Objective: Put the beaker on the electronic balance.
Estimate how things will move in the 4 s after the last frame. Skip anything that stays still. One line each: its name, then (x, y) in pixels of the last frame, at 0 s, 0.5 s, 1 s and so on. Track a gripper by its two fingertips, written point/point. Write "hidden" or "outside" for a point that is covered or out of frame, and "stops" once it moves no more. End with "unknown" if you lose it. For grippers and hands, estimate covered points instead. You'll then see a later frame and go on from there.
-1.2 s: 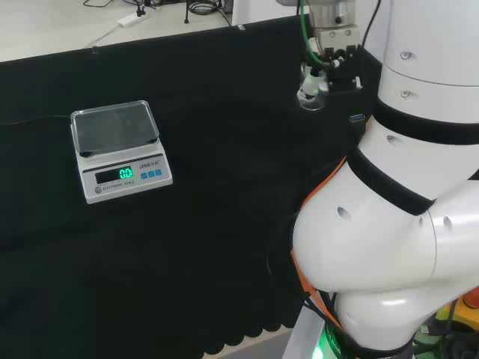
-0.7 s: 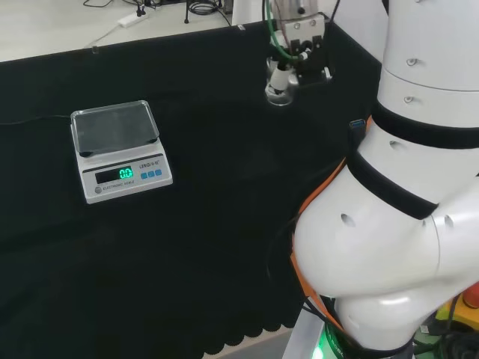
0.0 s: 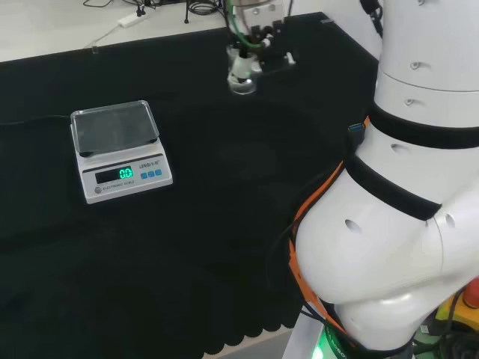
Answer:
clear glass beaker: (242, 70) (213, 71) (189, 72) (174, 74) (150, 77) (124, 81) (121, 99) (102, 103) (92, 105)
robot gripper: (237, 81)/(252, 67) (209, 83)/(224, 67) (186, 85)/(199, 68) (167, 87)/(180, 70) (145, 91)/(157, 74) (122, 96)/(134, 78) (120, 111)/(131, 93) (100, 115)/(111, 97) (90, 118)/(100, 99)

